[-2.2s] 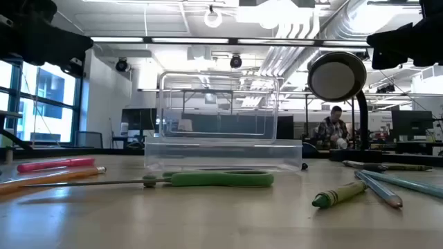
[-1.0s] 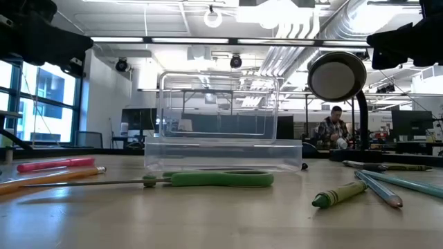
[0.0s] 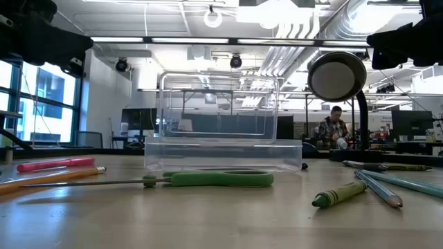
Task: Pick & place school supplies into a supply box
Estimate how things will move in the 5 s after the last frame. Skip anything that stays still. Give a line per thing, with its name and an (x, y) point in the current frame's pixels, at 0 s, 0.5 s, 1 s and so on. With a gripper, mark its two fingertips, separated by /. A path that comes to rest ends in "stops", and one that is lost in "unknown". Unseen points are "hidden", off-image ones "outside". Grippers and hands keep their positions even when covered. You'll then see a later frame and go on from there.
robot's left gripper: (91, 44)/(88, 42) (91, 44)/(88, 42) (92, 45)/(89, 42) (88, 42)/(84, 39) (99, 28)/(96, 25) (104, 18)/(102, 15) (105, 17)/(104, 15) (110, 19)/(105, 8) outside outside outside
robot's right gripper: (373, 37)/(373, 37) (373, 37)/(373, 37) (373, 37)/(373, 37) (373, 37)/(373, 37) (370, 32)/(370, 32) (375, 2)/(375, 2) outside (361, 7)/(357, 11) (351, 6)/(347, 13) (333, 23)/(330, 28) (328, 19)/(326, 26)

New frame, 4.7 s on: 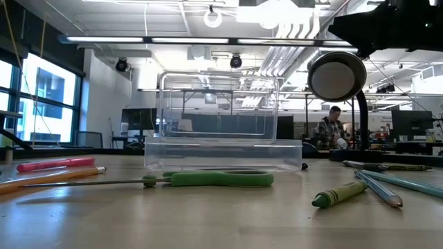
robot's left gripper: outside outside (166, 48)/(171, 41) (166, 104)/(170, 99) (172, 132)/(175, 128) (171, 145)/(174, 142) (170, 146)/(174, 146) (162, 152)/(165, 153) (155, 155)/(156, 155) (159, 153)/(161, 153) (156, 156)/(157, 157)
robot's right gripper: (331, 20)/(328, 26) (328, 19)/(325, 27) (341, 6)/(332, 16) (340, 42)/(330, 49) (336, 45)/(328, 52) (336, 45)/(328, 52) (336, 45)/(328, 52) (335, 44)/(328, 51) (335, 44)/(327, 51) (337, 45)/(328, 52) (338, 52)/(329, 59)

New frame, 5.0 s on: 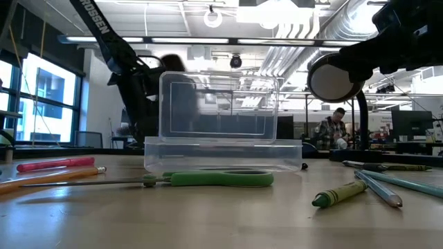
black crayon: hidden hidden hidden hidden hidden hidden hidden hidden hidden (111, 161) (98, 161)
pink pen: (56, 165) (56, 165) (56, 165) (56, 165) (56, 165) (56, 165) (56, 165) (56, 165) (56, 165) (53, 165) (40, 165)
robot's left gripper: (156, 156)/(157, 157) (153, 156)/(156, 157) (170, 145)/(173, 146) (192, 130)/(196, 129) (202, 146)/(206, 145) (212, 156)/(216, 156) (200, 162)/(202, 163) (193, 166)/(193, 167) (151, 161)/(151, 162) (103, 165)/(103, 165) (100, 146)/(101, 146)
robot's right gripper: (338, 52)/(329, 59) (338, 52)/(329, 59) (337, 53)/(329, 59) (338, 52)/(329, 59) (342, 50)/(332, 57) (342, 51)/(332, 58) (343, 56)/(333, 63) stops

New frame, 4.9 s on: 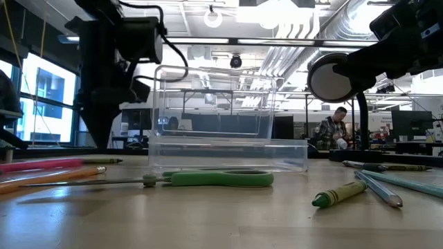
clear plastic supply box: (226, 121) (226, 121) (226, 121) (226, 121) (226, 121) (226, 121) (226, 121) (226, 121) (226, 121) (232, 121) (239, 120)
black crayon: (98, 161) (98, 161) (98, 161) (98, 161) (98, 161) (96, 161) (96, 161) (104, 162) (108, 163) (120, 144) (136, 122)
green-handled scissors: (156, 180) (156, 180) (156, 180) (156, 180) (156, 180) (156, 180) (156, 180) (156, 180) (156, 180) (162, 181) (170, 182)
robot's left gripper: (101, 147)/(102, 147) (80, 142)/(80, 142) (78, 98)/(80, 97) (81, 128)/(88, 129) (88, 148)/(95, 149) (81, 164)/(87, 165) (81, 166)/(87, 165) (95, 164)/(97, 162) (108, 172)/(117, 172) (116, 173)/(117, 173) (150, 127)/(151, 125)
robot's right gripper: (345, 58)/(334, 66) (342, 47)/(332, 55) (317, 54)/(312, 61) (287, 64)/(283, 68) (282, 50)/(278, 55) (281, 47)/(278, 52) (283, 44)/(279, 50) (290, 38)/(282, 45) (295, 48)/(286, 54) (297, 54)/(287, 60) (297, 55)/(288, 61)

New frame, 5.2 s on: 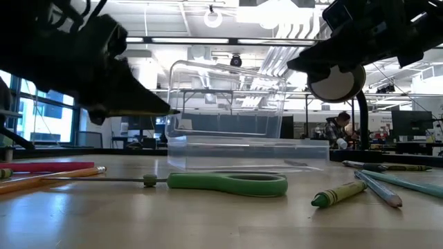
clear plastic supply box: (242, 120) (263, 122) (279, 124) (284, 124) (282, 123) (281, 124) (282, 124) (284, 121) (254, 124) (227, 120) (232, 119)
black crayon: (142, 113) (208, 115) (243, 136) (244, 150) (239, 150) (238, 153) (243, 162) (243, 159) (216, 161) (188, 161) (203, 163)
silver-blue pencil: (379, 189) (379, 189) (379, 189) (379, 189) (379, 189) (380, 189) (382, 191) (389, 195) stops
robot's left gripper: (166, 113)/(167, 112) (229, 110)/(231, 109) (261, 124)/(268, 121) (245, 111)/(257, 107) (210, 111)/(216, 112) (211, 109)/(213, 109) (204, 114)/(207, 114) (208, 83)/(210, 83) (216, 77)/(217, 76) (215, 83)/(218, 81) (203, 78)/(206, 75)
robot's right gripper: (297, 56)/(288, 63) (293, 61)/(286, 67) (295, 65)/(287, 71) (316, 111)/(310, 116) (321, 128)/(320, 130) (314, 125)/(316, 125) (285, 109)/(286, 112) (275, 95)/(276, 97) (247, 100)/(249, 101) (223, 87)/(225, 89) (238, 69)/(238, 71)

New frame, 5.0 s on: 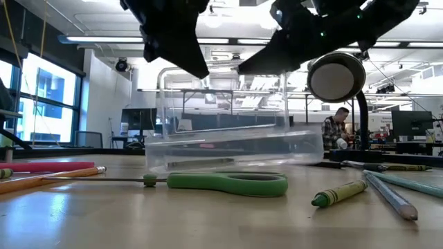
clear plastic supply box: (232, 119) (224, 122) (224, 122) (224, 122) (224, 122) (224, 122) (224, 122) (224, 122) (207, 121) (187, 120) (171, 118)
black crayon: (203, 163) (189, 166) (189, 166) (189, 166) (189, 166) (189, 166) (189, 166) (189, 166) (180, 166) (162, 165) (142, 164)
dark crayon with olive wrapper: (403, 167) (403, 167) (403, 167) (403, 167) (403, 167) (403, 167) (403, 167) (375, 111) (303, 110) (249, 115) (225, 100)
robot's left gripper: (203, 78)/(206, 75) (202, 81)/(209, 75) (203, 78)/(209, 70) (201, 75)/(207, 68) (214, 66)/(221, 58) (219, 61)/(226, 52) (219, 61)/(226, 51) (205, 21)/(210, 7) outside outside outside
robot's right gripper: (238, 69)/(238, 71) (247, 68)/(246, 68) (326, 68)/(319, 74) (387, 119)/(377, 119) (390, 160)/(382, 157) (392, 182)/(383, 178) (394, 180)/(392, 179) (383, 127)/(383, 128) (265, 91)/(265, 91) (212, 120)/(212, 120) (201, 92)/(201, 92)

